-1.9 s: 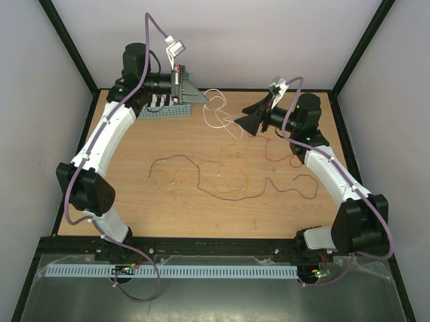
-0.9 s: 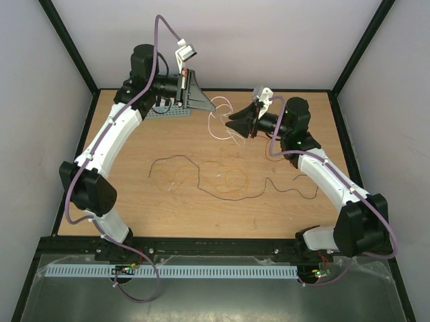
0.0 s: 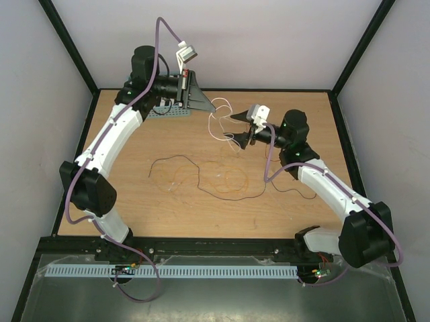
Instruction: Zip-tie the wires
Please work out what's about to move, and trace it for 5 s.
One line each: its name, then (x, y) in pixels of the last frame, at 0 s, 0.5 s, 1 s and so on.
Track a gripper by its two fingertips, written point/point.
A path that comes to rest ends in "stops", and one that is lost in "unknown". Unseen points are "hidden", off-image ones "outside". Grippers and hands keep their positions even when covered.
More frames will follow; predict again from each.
white wire: (224, 123) (226, 125) (225, 125) (225, 125) (224, 125) (228, 126) (235, 133) (236, 142) stops
robot's left gripper: (216, 110)/(216, 110) (216, 111)/(216, 111) (202, 114)/(202, 113) (185, 121)/(185, 120) (195, 133)/(201, 131) (188, 137)/(199, 135) (192, 128)/(202, 129) (209, 142)/(216, 146) (204, 148)/(213, 155) (206, 147)/(214, 158) (205, 143)/(213, 156)
robot's right gripper: (223, 134)/(229, 117) (226, 125)/(226, 124) (232, 124)/(232, 124) (247, 105)/(247, 105) (252, 77)/(252, 77) (259, 71)/(259, 71) (275, 95)/(275, 95) (274, 111)/(274, 111) (273, 114)/(273, 114) (273, 115)/(273, 115) (270, 116)/(270, 116)

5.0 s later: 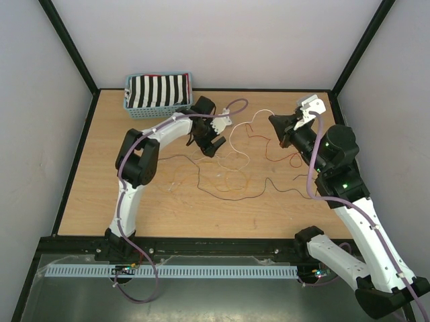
white wire: (236, 143) (235, 132) (234, 121) (232, 110) (217, 141) (223, 158) (226, 162) (225, 167) (223, 173) stops
robot's left gripper: (205, 143)/(213, 156) (213, 151)/(216, 156) (204, 142)/(204, 142) (176, 113)/(176, 113) (159, 158)/(159, 158) (145, 160)/(160, 158) (153, 165)/(170, 164) (150, 153)/(170, 153) (163, 133)/(184, 137) (166, 139)/(186, 142) (137, 145)/(155, 138)
robot's right gripper: (270, 116)/(270, 116) (270, 116)/(270, 116) (272, 112)/(272, 112) (298, 100)/(298, 100) (277, 122)/(277, 122) (297, 124)/(297, 124) (306, 132)/(306, 132) (310, 156)/(310, 156) (311, 157)/(328, 159) (271, 138)/(291, 136) (216, 120)/(230, 116)

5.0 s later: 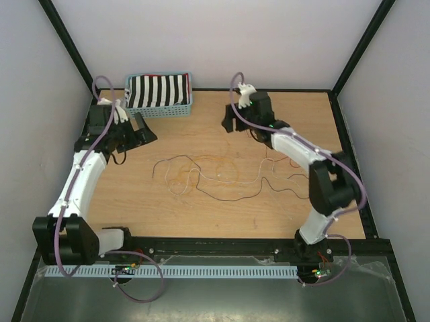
robot's left gripper: (138, 144)/(157, 137) (137, 148)/(154, 140) (136, 147)/(153, 139) (135, 148)/(151, 140) (136, 148)/(152, 140) (142, 148)/(157, 141) (157, 151)/(173, 146) (170, 151)/(187, 149) (180, 159)/(196, 160) (177, 160)/(193, 161) (180, 166)/(193, 167)
robot's right gripper: (222, 123)/(236, 119) (181, 124)/(194, 119) (181, 124)/(192, 121) (187, 124)/(187, 124) (205, 103)/(205, 103) (254, 134)/(254, 134) (282, 164)/(288, 165) (282, 163)/(296, 164) (246, 161)/(266, 155) (230, 147)/(248, 142) (227, 157)/(241, 153)

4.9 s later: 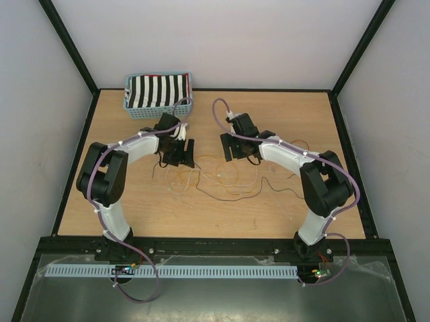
robot's left gripper: (179, 165)/(194, 166) (182, 167)/(189, 168) (185, 169)/(186, 169) stops
robot's right gripper: (227, 157)/(242, 152) (228, 160)/(239, 157) (234, 157)/(234, 157) (232, 155)/(240, 153) (232, 161)/(232, 161) (251, 144)/(251, 144) (276, 172)/(277, 172) (262, 158)/(274, 157) (224, 170)/(234, 168) (213, 173)/(224, 171) (215, 165)/(219, 164)

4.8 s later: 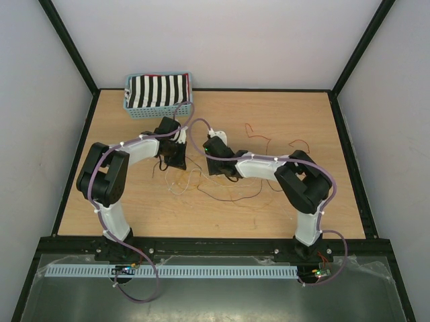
robot's left gripper: (185, 169)/(185, 169) (183, 169)/(183, 169) (182, 169)/(183, 169) (182, 169)/(183, 169) (181, 170)/(182, 170) (181, 170)/(182, 170) (181, 170)/(182, 170) (181, 170)/(182, 170) (179, 170)/(179, 170) (176, 171)/(178, 171) (163, 166)/(180, 165)
robot's right gripper: (212, 169)/(220, 167) (225, 166)/(225, 166) (250, 177)/(250, 177) (254, 179)/(260, 177) (245, 177)/(256, 173) (235, 173)/(246, 170) (246, 171)/(256, 167) (258, 171)/(267, 166) (258, 169)/(269, 163) (249, 146)/(263, 141) (258, 143)/(273, 141)

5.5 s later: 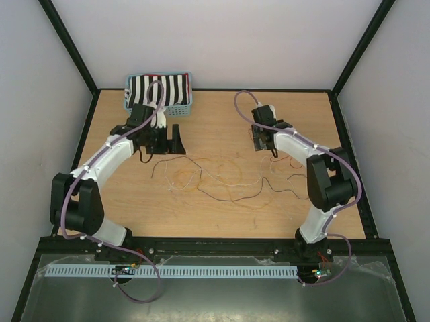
red wire: (281, 149) (281, 150) (280, 150) (280, 150) (280, 149) (280, 143) (268, 134) (246, 155) (234, 167) (229, 171) (225, 174)
robot's left gripper: (166, 152)/(184, 152) (191, 137)/(207, 137) (215, 129)/(228, 126) (235, 133)/(248, 130) (246, 141)/(254, 139) (250, 135)/(250, 135) (243, 120)/(243, 120) (194, 148)/(194, 148) (176, 159)/(176, 159) (163, 168)/(164, 168) (160, 175)/(172, 169)
robot's right gripper: (264, 146)/(281, 144) (272, 149)/(287, 147) (278, 151)/(278, 151) (279, 149)/(279, 149) (278, 150)/(278, 150) (293, 141)/(293, 141) (300, 122)/(300, 122) (263, 160)/(263, 160) (245, 174)/(245, 174) (237, 183)/(248, 178) (255, 169)/(275, 164)

